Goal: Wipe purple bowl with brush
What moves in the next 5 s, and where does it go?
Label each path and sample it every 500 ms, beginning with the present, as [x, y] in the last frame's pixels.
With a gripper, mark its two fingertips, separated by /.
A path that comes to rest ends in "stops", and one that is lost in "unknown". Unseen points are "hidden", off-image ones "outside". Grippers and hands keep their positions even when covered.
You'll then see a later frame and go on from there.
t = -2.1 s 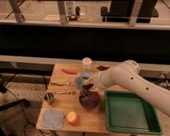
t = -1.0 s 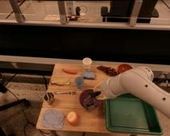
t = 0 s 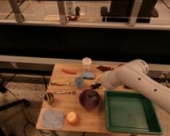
black-handled scrub brush: [94, 91] [90, 91] [88, 93] [91, 98] [92, 97] [92, 94] [92, 92] [87, 92] [88, 93] [91, 93] [94, 93]
robot's right gripper: [97, 84]/[97, 83] [94, 83]/[94, 82] [92, 86]/[91, 85] [94, 90]/[94, 89] [98, 91]/[97, 90] [97, 86]/[96, 85] [95, 84]/[95, 83] [91, 85]/[90, 84] [90, 88]/[89, 87] [95, 91]/[94, 90] [97, 87]/[97, 86]

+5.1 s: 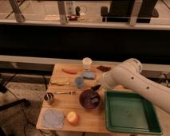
black-handled scrub brush: [95, 93] [91, 92] [88, 96] [88, 95] [88, 94] [88, 92] [88, 93] [89, 95] [90, 97] [91, 99] [92, 100]
robot's right gripper: [97, 86]/[97, 85] [95, 84]/[94, 83] [92, 88]/[91, 87] [91, 89]/[91, 88] [92, 87]/[91, 86] [91, 86]/[90, 85] [91, 87]/[90, 86] [92, 86]/[92, 84] [93, 86]/[93, 85] [94, 91]/[93, 89] [95, 94]/[94, 93]

